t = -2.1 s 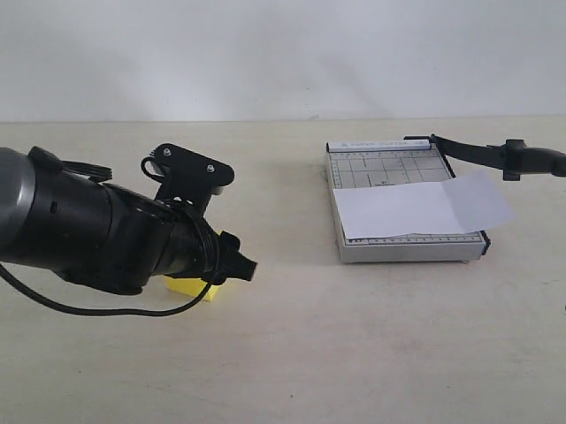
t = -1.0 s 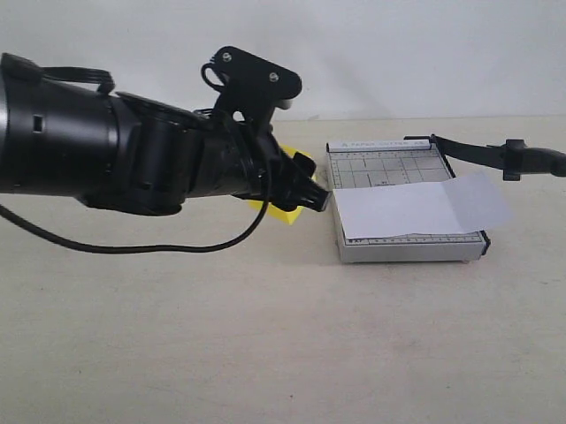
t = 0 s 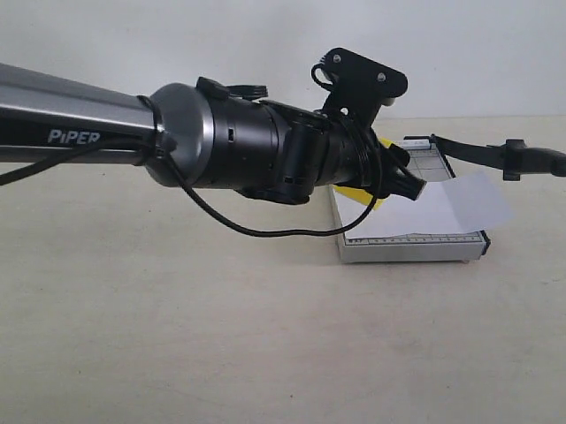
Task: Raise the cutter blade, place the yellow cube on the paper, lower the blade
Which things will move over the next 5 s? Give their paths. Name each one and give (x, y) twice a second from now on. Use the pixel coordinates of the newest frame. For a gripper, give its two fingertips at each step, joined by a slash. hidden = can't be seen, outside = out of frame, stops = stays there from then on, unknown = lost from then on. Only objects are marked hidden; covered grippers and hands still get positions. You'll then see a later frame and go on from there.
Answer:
yellow cube: (367, 170) (382, 176) (382, 190) (384, 191) (386, 191) (388, 192) stops
robot's left gripper: (298, 110)/(324, 151) (312, 115)/(337, 154) (314, 129)/(336, 169) (318, 129)/(340, 169) (320, 132)/(341, 171) (320, 130)/(342, 169) (323, 129)/(347, 172) (318, 111)/(354, 162) outside/(319, 43) outside outside

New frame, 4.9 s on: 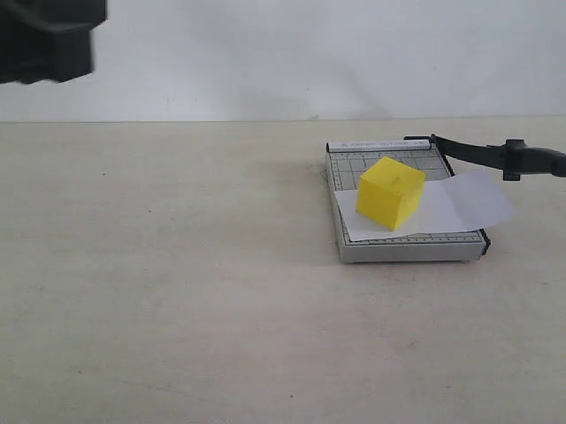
black cutter blade with handle: (506, 157) (506, 157) (506, 157) (506, 157) (506, 157) (506, 157) (506, 157) (506, 157) (506, 163) (504, 185) (503, 194)
robot's left gripper: outside/(31, 8) outside outside outside outside/(6, 284) stops
robot's right gripper: outside outside outside outside outside (538, 78)/outside (552, 146)/outside outside outside outside outside

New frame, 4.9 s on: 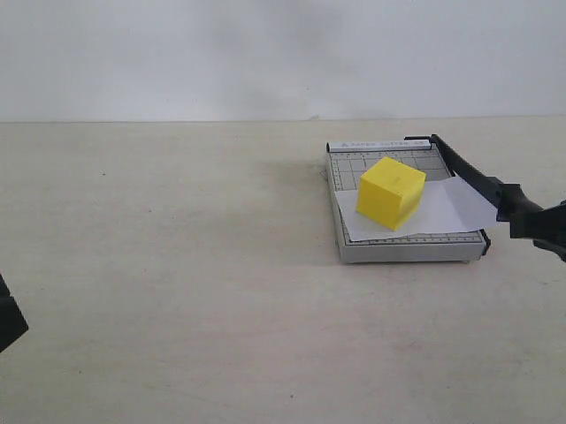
black cutter blade with handle: (503, 193) (502, 195) (497, 215) (495, 221) (495, 224) (496, 220) stops
robot's left gripper: outside/(7, 285) outside/(7, 285) outside/(7, 285) outside/(7, 285) outside/(7, 285) outside/(7, 285) outside/(7, 285) outside/(7, 285) outside stops
robot's right gripper: outside outside (555, 263)/outside (551, 273)/outside (548, 279)/outside (552, 266)/outside (533, 265)/outside outside outside outside outside

